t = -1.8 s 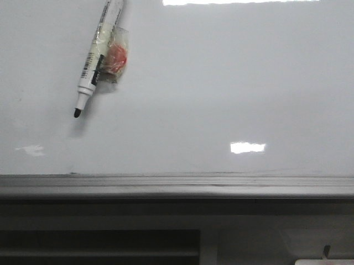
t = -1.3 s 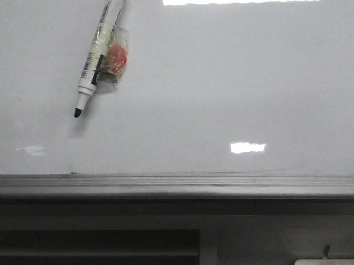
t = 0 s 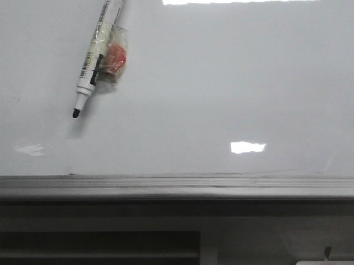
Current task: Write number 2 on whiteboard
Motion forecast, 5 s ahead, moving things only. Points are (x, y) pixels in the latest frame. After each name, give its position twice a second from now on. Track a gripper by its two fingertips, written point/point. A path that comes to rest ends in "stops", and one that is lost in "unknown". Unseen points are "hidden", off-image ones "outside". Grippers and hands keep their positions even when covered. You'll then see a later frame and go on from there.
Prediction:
white marker with taped red magnet: (101, 50) (101, 50) (101, 50) (101, 50) (111, 54) (134, 59) (156, 56) (173, 48) (173, 45) (185, 40) (212, 31)
left gripper: outside outside outside (94, 51)/(63, 57) (117, 73)/(101, 70) (130, 86)/(118, 73) (144, 89)/(134, 63) (156, 85)/(145, 52) (158, 82)/(146, 49) (158, 81)/(147, 49) outside
right gripper: outside outside outside outside outside outside outside (231, 35)/(212, 1) (215, 30)/(199, 5) (217, 23)/(203, 7) (244, 16)/(231, 4)

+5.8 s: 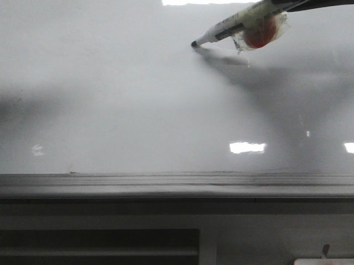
white marker with taped red magnet: (257, 16) (277, 52) (291, 88) (287, 116) (306, 99) (270, 52) (234, 9) (208, 2) (204, 1) (206, 2) hidden
right gripper: (288, 6)/(274, 0) (309, 42)/(297, 33) (323, 78)/(312, 67) (317, 106)/(305, 96) (348, 100)/(339, 89) outside outside outside outside outside outside

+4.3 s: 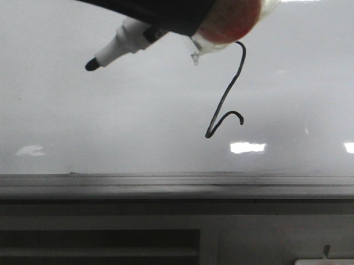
white marker with taped red magnet: (206, 2) hidden hidden (78, 12) (89, 19) (101, 27) (106, 30) stops
left gripper: (202, 19)/(180, 4) outside outside (89, 19)/(65, 23) (103, 12)/(66, 22) (118, 6)/(68, 21) outside outside outside outside outside

